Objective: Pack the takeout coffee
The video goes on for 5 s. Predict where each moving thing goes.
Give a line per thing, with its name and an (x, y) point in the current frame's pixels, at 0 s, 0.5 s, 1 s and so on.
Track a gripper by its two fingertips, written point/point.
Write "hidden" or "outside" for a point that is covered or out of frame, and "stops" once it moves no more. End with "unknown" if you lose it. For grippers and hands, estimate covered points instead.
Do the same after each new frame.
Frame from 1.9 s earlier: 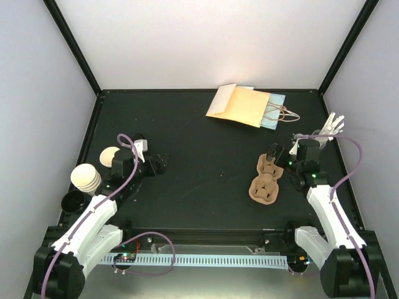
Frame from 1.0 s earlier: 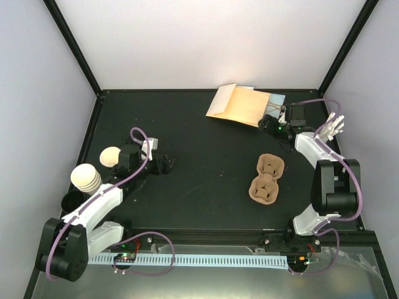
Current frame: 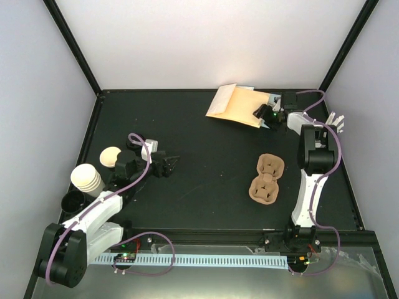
brown paper bag: (241, 106) (239, 105) (232, 104) (227, 115) (225, 137) (221, 146) (220, 150) (221, 150) (222, 151) (221, 152) (217, 152)
left gripper: (180, 156)/(175, 164) (180, 156)/(175, 164) (179, 157)/(175, 165) (177, 156)/(173, 164) (178, 155)/(175, 163) (191, 158)/(189, 163) (197, 158)/(195, 163) (200, 156)/(198, 161) (203, 156)/(202, 159) (198, 155)/(198, 157) (190, 153)/(190, 156)
right gripper: (253, 114)/(259, 108) (254, 115)/(256, 113) (247, 115)/(248, 112) (243, 125)/(244, 123) (243, 146)/(244, 143) (241, 153)/(241, 150) (240, 156)/(240, 153) (241, 155)/(241, 153) (241, 156)/(241, 154) stops

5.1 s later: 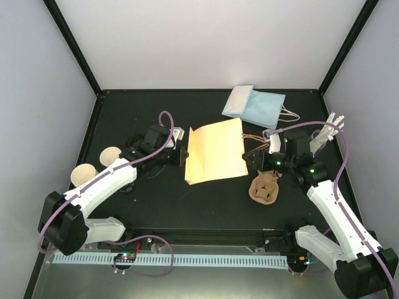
brown paper bag: (216, 152) (211, 153) (209, 153) (209, 155) (208, 158) (206, 163) (202, 165) stops
left gripper: (189, 153)/(188, 156) (186, 153)/(185, 156) (185, 153)/(184, 155) (185, 153)/(184, 155) (184, 153)/(183, 156) (182, 155)/(182, 158) stops
right gripper: (242, 158)/(243, 154) (241, 161)/(244, 153) (239, 155)/(241, 150) (233, 153)/(234, 149) (238, 152)/(238, 148) (250, 152)/(249, 146) (248, 149)/(246, 143) (234, 165)/(234, 161) (229, 170)/(230, 167) (228, 175)/(229, 172) (226, 174)/(227, 172)

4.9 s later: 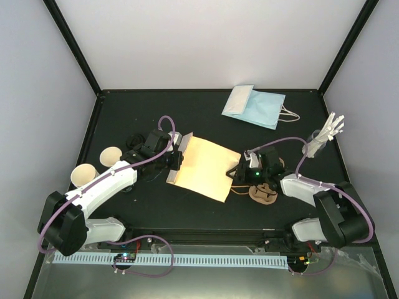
brown paper bag: (204, 167) (204, 165) (205, 164) (205, 163) (208, 165) (209, 166) (213, 165) (222, 159) stops
left gripper: (184, 157)/(183, 159) (181, 156)/(180, 159) (178, 156)/(178, 158) (175, 155)/(175, 158) (176, 158)/(176, 161) (176, 160)/(176, 162) (178, 160)/(178, 162) (182, 155)/(181, 160) (196, 152)/(194, 157) (200, 154)/(200, 157) (198, 156)/(197, 158)
right gripper: (226, 174)/(227, 172) (227, 172)/(228, 170) (228, 170)/(228, 167) (229, 168)/(229, 165) (234, 169)/(234, 166) (235, 169)/(235, 166) (235, 167)/(235, 164) (235, 160)/(235, 157) stops

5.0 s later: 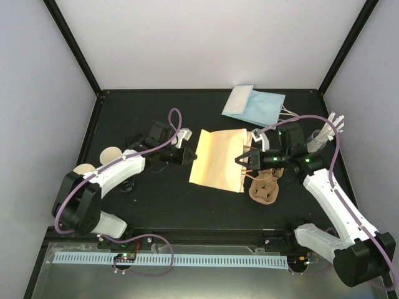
brown paper bag: (221, 160) (220, 162) (221, 160) (232, 154) (237, 152) (227, 159) (223, 162) stops
left gripper: (198, 156)/(197, 158) (192, 157)/(191, 159) (189, 158)/(188, 160) (189, 156)/(188, 160) (190, 156)/(188, 160) (192, 158)/(190, 162) (191, 158)/(189, 162) (188, 155)/(186, 160) (186, 152)/(183, 157) (187, 153)/(185, 158) (196, 157)/(194, 161)
right gripper: (235, 161)/(235, 159) (236, 162)/(236, 159) (237, 159)/(238, 156) (241, 151)/(242, 149) (239, 147)/(239, 144) (219, 147)/(220, 145) (221, 149)/(222, 144) (239, 150)/(240, 143) (257, 152)/(258, 141) (266, 153)/(266, 141) (266, 152)/(267, 141)

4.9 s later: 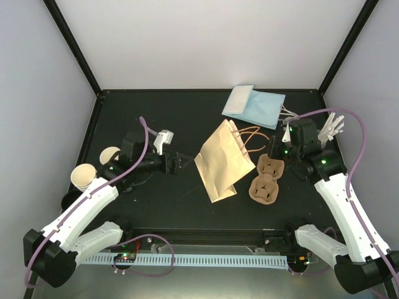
brown paper bag: (224, 161) (223, 161) (224, 161) (223, 161) (222, 162) (222, 162) (222, 162) (221, 162) (218, 166) (216, 166) (213, 168)
left gripper: (195, 158)/(193, 161) (206, 156)/(204, 159) (231, 148)/(229, 152) (242, 142)/(239, 147) (245, 140)/(241, 146) (248, 138)/(244, 145) (249, 137)/(246, 144) (248, 136)/(246, 140) (236, 139)/(234, 142) (229, 143)/(227, 146) (225, 144)/(224, 147)
right gripper: (267, 153)/(267, 141) (259, 149)/(261, 140) (251, 144)/(253, 136) (246, 141)/(248, 134) (246, 141)/(248, 134) (249, 141)/(250, 134) (251, 142)/(252, 134) (253, 143)/(254, 135) (248, 143)/(250, 136) (239, 147)/(241, 141) (230, 151)/(231, 147)

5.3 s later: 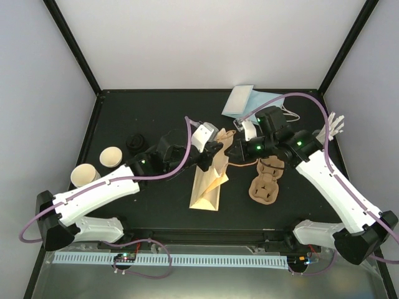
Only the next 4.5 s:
brown paper bag: (211, 170) (211, 169) (209, 169) (202, 169) (201, 170) (201, 171) (200, 171) (199, 171) (199, 169) (198, 167)
left gripper: (223, 145)/(222, 147) (220, 147)/(219, 149) (216, 145)/(215, 148) (205, 144)/(204, 146) (202, 146)/(200, 150) (199, 149)/(197, 153) (203, 151)/(200, 159) (209, 153)/(205, 160) (207, 152)/(203, 159) (204, 150)/(201, 158)
right gripper: (224, 154)/(225, 151) (219, 154)/(219, 151) (219, 154)/(219, 151) (221, 153)/(222, 150) (215, 150)/(216, 147) (208, 147)/(209, 144) stops

